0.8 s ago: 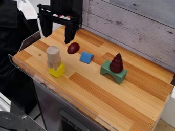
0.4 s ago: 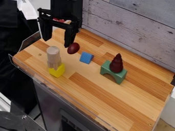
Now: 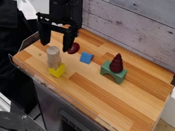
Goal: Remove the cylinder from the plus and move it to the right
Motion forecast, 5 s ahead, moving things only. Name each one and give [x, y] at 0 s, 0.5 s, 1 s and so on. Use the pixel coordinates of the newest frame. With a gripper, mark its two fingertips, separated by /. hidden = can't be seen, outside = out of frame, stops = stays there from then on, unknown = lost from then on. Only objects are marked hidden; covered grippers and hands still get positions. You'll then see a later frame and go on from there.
wooden cylinder: [53, 55] [53, 55] [52, 55] [50, 55] [60, 41] [69, 45] [83, 70] [102, 91] [111, 97] [106, 91] [101, 89]
black robot gripper: [45, 45]/[65, 51] [43, 46]/[64, 52] [41, 49]/[59, 54] [42, 51]/[56, 55] [51, 37]/[66, 42] [60, 40]/[75, 47] [75, 65]/[89, 73] [94, 85]/[108, 95] [104, 91]/[116, 101] [99, 85]/[111, 95] [94, 85]/[106, 94]

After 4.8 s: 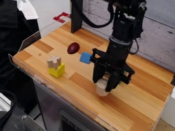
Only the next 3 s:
wooden cylinder: [103, 87] [99, 93] [97, 97] stops
black robot gripper: [95, 82]/[108, 91] [92, 88]/[104, 97] [91, 89]/[104, 99] [87, 67]/[107, 78] [77, 46]/[100, 59] [63, 45]/[85, 54] [50, 44]/[71, 49]

